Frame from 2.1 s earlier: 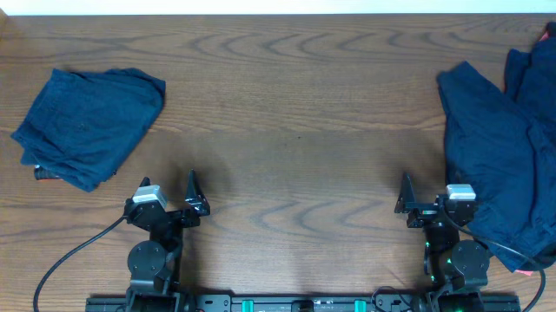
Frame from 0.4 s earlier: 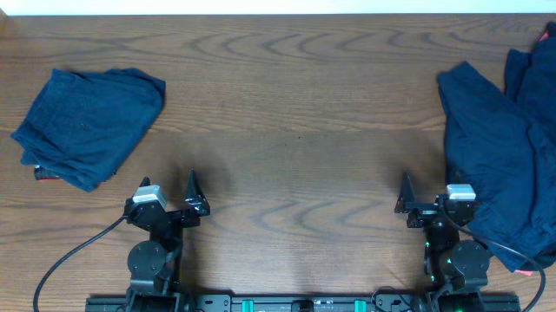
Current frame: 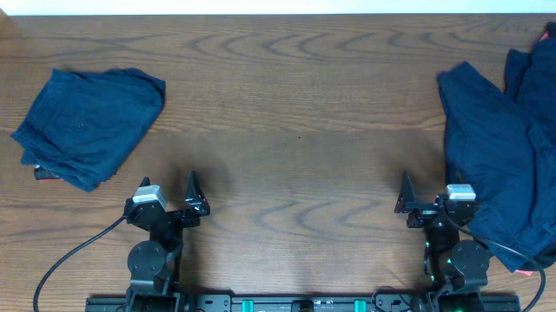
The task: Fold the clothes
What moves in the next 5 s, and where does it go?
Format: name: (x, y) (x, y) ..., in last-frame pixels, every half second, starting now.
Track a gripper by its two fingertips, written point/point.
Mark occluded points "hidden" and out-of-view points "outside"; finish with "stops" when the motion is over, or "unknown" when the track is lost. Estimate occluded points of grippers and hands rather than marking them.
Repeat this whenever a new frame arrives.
navy blue shorts: (511, 156) (511, 156) (511, 156) (511, 156) (511, 156) (508, 153) (505, 149) (461, 142) (393, 133) (384, 132) (384, 132)
robot's left gripper: (149, 179)/(192, 172) (153, 181)/(196, 175) (148, 176)/(193, 168) (168, 167)/(212, 161) (170, 167)/(214, 162) (170, 167)/(214, 162) (170, 168)/(214, 162) (170, 165)/(214, 160) (170, 153)/(214, 148) (216, 173)/(253, 167) (293, 206)/(326, 198)
robot's right gripper: (406, 173)/(454, 172) (404, 175)/(452, 174) (406, 174)/(455, 173) (404, 147)/(450, 147) (436, 142)/(466, 147) (447, 153)/(465, 157) (462, 145)/(462, 145) (408, 136)/(408, 136) (299, 99)/(332, 85) (408, 123)/(453, 132) (446, 138)/(492, 155)

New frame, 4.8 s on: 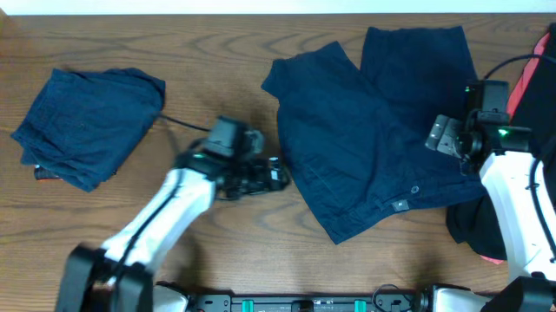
navy blue shorts: (384, 132) (384, 132) (370, 128) (328, 118) (327, 116) (325, 114) (315, 114) (291, 116) (287, 117) (287, 116) (280, 115)
robot's left gripper: (259, 188)/(293, 181) (328, 223)/(351, 216) (266, 181)/(267, 181) (198, 151)/(229, 127) (307, 197)/(341, 191) (356, 225)/(378, 218) (274, 221)/(275, 221) (190, 215)/(211, 196) (219, 222)/(244, 202) (229, 213)/(247, 197) (225, 197)/(226, 196)
robot's right gripper: (442, 135)/(488, 152) (446, 138)/(492, 156) (450, 140)/(495, 159) (446, 150)/(477, 160) (460, 189)/(463, 191) (482, 202)/(488, 207) (473, 192)/(479, 197) (464, 187)/(471, 192) (488, 173)/(505, 189) (429, 153)/(456, 166) (398, 169)/(425, 196)

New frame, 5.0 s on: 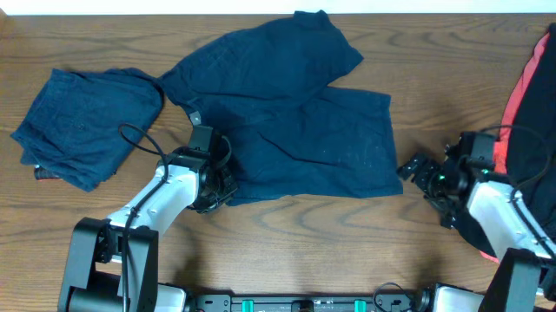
navy blue shorts: (280, 115) (277, 118) (277, 118) (277, 119) (277, 124) (285, 129) (292, 134) (278, 134) (273, 131) (273, 131) (273, 136)
robot's left gripper: (225, 197)/(226, 196) (222, 202)/(223, 202) (222, 202)/(223, 202) (221, 205)/(222, 205) (221, 220)/(222, 219) (252, 260)/(253, 260) (209, 183)/(210, 182) (185, 136)/(186, 136) (179, 129)/(192, 123) (155, 130)/(192, 113) (180, 156)/(213, 144)
robot's right gripper: (398, 169)/(425, 196) (375, 169)/(394, 200) (374, 184)/(391, 215) (380, 185)/(386, 194) (398, 196)/(398, 196) (453, 165)/(453, 165) (402, 78)/(402, 78) (355, 82)/(355, 82) (347, 77)/(356, 79) (375, 93)/(393, 97) (340, 135)/(355, 137)

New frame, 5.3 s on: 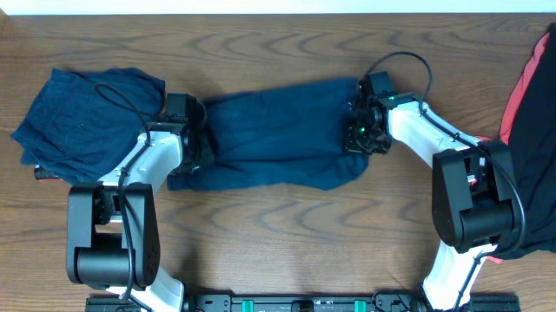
navy blue shorts: (273, 139) (301, 149) (323, 156) (322, 159) (315, 173) (300, 171) (285, 170) (304, 171) (320, 173) stops
robot's left gripper: (189, 167)/(207, 161) (217, 193)/(243, 185) (206, 184)/(242, 171) (239, 176)/(244, 174) (229, 174)/(231, 173) (221, 150)/(222, 150) (224, 153)/(225, 153) (258, 147)/(259, 147) (327, 153)/(345, 151) (273, 140)/(296, 135) (273, 170)/(285, 168)
robot's right gripper: (351, 152)/(351, 152) (408, 146)/(429, 153) (388, 131)/(415, 134) (360, 135)/(375, 133) (319, 160)/(319, 160) (254, 182)/(258, 180) (345, 150)/(351, 149) (356, 168)/(363, 167) (356, 172)/(365, 171) (373, 142)/(390, 141) (339, 213)/(350, 211)

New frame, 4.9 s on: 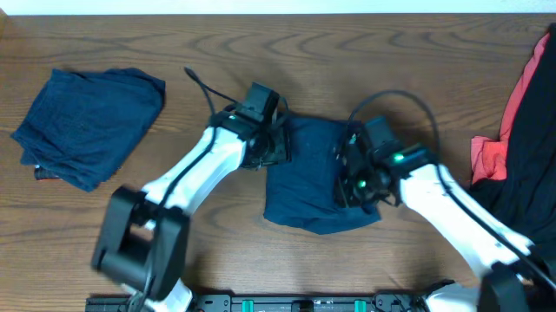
navy blue shorts: (321, 176) (321, 179) (319, 180) (319, 180) (323, 184) (253, 126) (166, 93) (104, 106) (103, 108) (103, 108) (98, 111)
robot's left gripper: (268, 159)/(288, 155) (284, 211)/(290, 209) (253, 139)/(294, 139) (261, 144)/(289, 150) (294, 171)/(299, 172) (241, 125)/(242, 125) (93, 78)/(94, 77) (72, 113)/(73, 112) (48, 157)/(69, 123) (47, 105)/(55, 93) (64, 142)/(83, 112)
robot's right gripper: (334, 201)/(346, 199) (361, 165)/(374, 166) (373, 140)/(394, 141) (378, 147)/(403, 148) (378, 149)/(403, 150) (380, 152)/(405, 153) (382, 153)/(407, 154) (382, 154)/(407, 155) (383, 154)/(407, 155) stops

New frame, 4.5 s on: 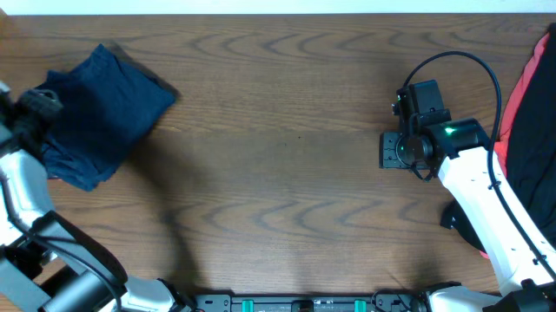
navy blue shorts: (103, 108) (98, 111) (94, 114) stops
robot's left gripper: (47, 105)/(55, 93) (64, 142)/(83, 112) (58, 102)/(82, 77) (212, 99)/(248, 94) (154, 147)/(203, 142) (94, 241)/(156, 245) (85, 267)/(149, 274) stops
robot's right gripper: (384, 153)/(409, 154) (381, 153)/(412, 155) (370, 132)/(414, 134) (400, 103)/(444, 110) (439, 143)/(494, 152) (445, 246)/(507, 251) (440, 260)/(500, 265) (446, 202)/(509, 202) (397, 168)/(449, 155) (392, 180)/(440, 167) (392, 180)/(440, 167)

